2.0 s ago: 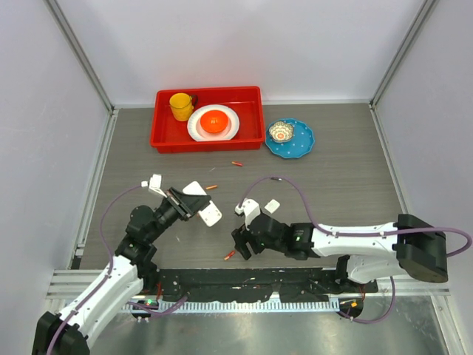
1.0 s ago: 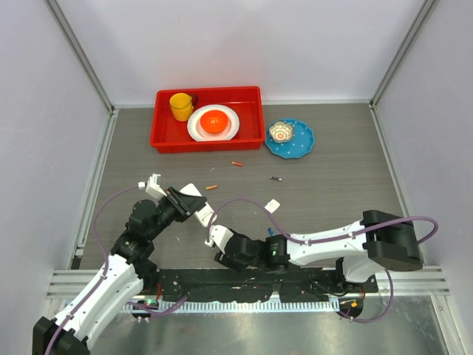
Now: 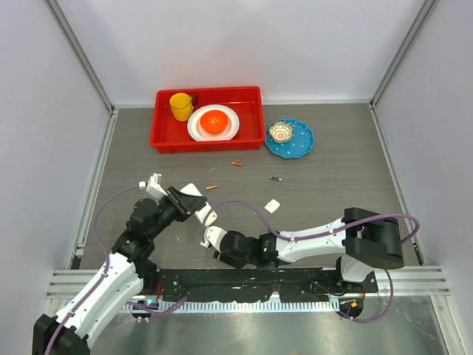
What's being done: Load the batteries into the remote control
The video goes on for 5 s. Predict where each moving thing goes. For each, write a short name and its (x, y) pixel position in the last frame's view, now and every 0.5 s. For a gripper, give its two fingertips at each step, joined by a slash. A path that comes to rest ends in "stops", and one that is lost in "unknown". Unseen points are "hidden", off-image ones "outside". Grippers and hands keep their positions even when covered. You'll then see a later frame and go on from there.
white remote control: (199, 204) (200, 203) (199, 202) (198, 201) (193, 196) (192, 195) (194, 195) (199, 198) (198, 199) (197, 200) (196, 202)
robot's left gripper: (203, 199)/(205, 197) (203, 198)/(205, 196) (203, 197)/(205, 195) (203, 196)/(205, 195) (197, 189)/(199, 187) (195, 187)/(197, 185) (199, 188)/(201, 187) (205, 190)/(206, 190) (204, 191)/(205, 190) (203, 192)/(205, 192) (201, 195)/(203, 194)
robot's right gripper: (228, 259)/(232, 248) (225, 258)/(230, 244) (223, 254)/(225, 247) (229, 247)/(230, 246) (243, 206)/(245, 206) (244, 209)/(245, 209) (249, 217)/(250, 218) (253, 219)/(254, 220) (248, 216)/(257, 224) (243, 206)/(257, 207) (239, 217)/(255, 204)

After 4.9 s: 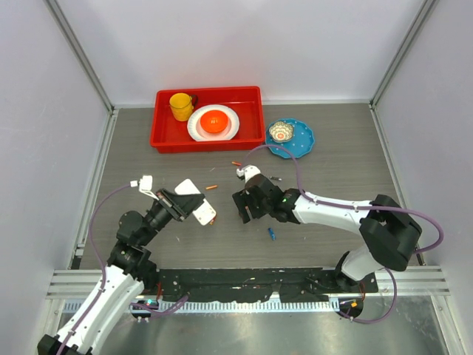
robot's right gripper: (241, 214)/(259, 203) (238, 219)/(250, 204) (239, 218)/(250, 204) (239, 217)/(249, 206) (239, 215)/(247, 206) (239, 198)/(251, 194) (246, 203)/(258, 207) (245, 205)/(257, 209) (244, 205)/(258, 210) (242, 197)/(263, 199) (243, 192)/(260, 182)

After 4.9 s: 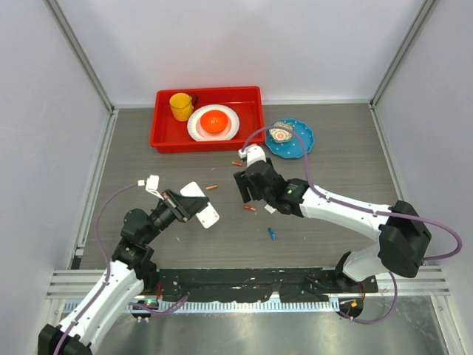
white remote control: (200, 205) (200, 209) (201, 210) (202, 210) (202, 211) (202, 211) (202, 211) (202, 211) (202, 211) (210, 202) (222, 195)
robot's left gripper: (206, 198)/(207, 197) (208, 202)/(209, 202) (208, 203)/(210, 203) (209, 203)/(210, 203) (209, 204)/(210, 204) (209, 204)/(210, 204) (209, 204)/(210, 204) (209, 204)/(210, 204) (209, 204)/(211, 204) (215, 198)/(216, 197) (233, 184)/(232, 184)
robot's right gripper: (243, 189)/(262, 180) (240, 211)/(249, 199) (243, 212)/(249, 205) (244, 211)/(249, 204) (244, 210)/(248, 205) (245, 207)/(245, 206) (242, 207)/(245, 204) (242, 208)/(246, 203) (244, 206)/(244, 206) (254, 178)/(255, 178) (251, 203)/(252, 202)

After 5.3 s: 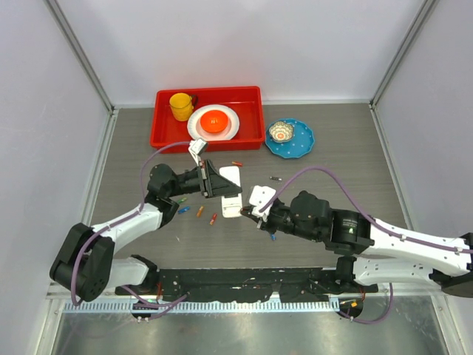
white remote control: (231, 192) (234, 196) (237, 201) stops
robot's left gripper: (241, 189)/(241, 189) (246, 199)/(246, 199) (249, 206)/(249, 205) (251, 208)/(251, 208) (251, 208)/(251, 208) (250, 207)/(250, 208) stops
robot's right gripper: (243, 210)/(243, 208) (230, 215)/(230, 214) (226, 223)/(227, 222) (227, 224)/(227, 223) (227, 228)/(227, 226) stops

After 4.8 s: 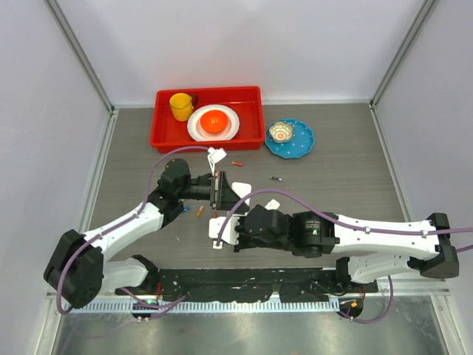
white remote control: (239, 203) (237, 201) (236, 199) (236, 197) (236, 196) (236, 195) (237, 197) (236, 196) (234, 195) (231, 191) (230, 187)
robot's left gripper: (249, 207)/(249, 207) (246, 205)/(246, 206) (246, 204)/(246, 204) (247, 201)/(247, 201) (247, 199)/(247, 199) (247, 198)/(248, 198) (248, 199)/(249, 198) (248, 202)/(249, 202) (245, 195)/(246, 195) (240, 186)/(241, 186) (239, 182)/(240, 182)
robot's right gripper: (229, 229)/(229, 228) (227, 227)/(227, 226) (226, 225)/(226, 222) (227, 224)/(228, 218) (229, 226)/(231, 215) (230, 229)/(234, 213) (229, 230)/(237, 206) (229, 218)/(242, 193) (244, 200)/(267, 188) (233, 204)/(251, 196) (228, 213)/(244, 204)

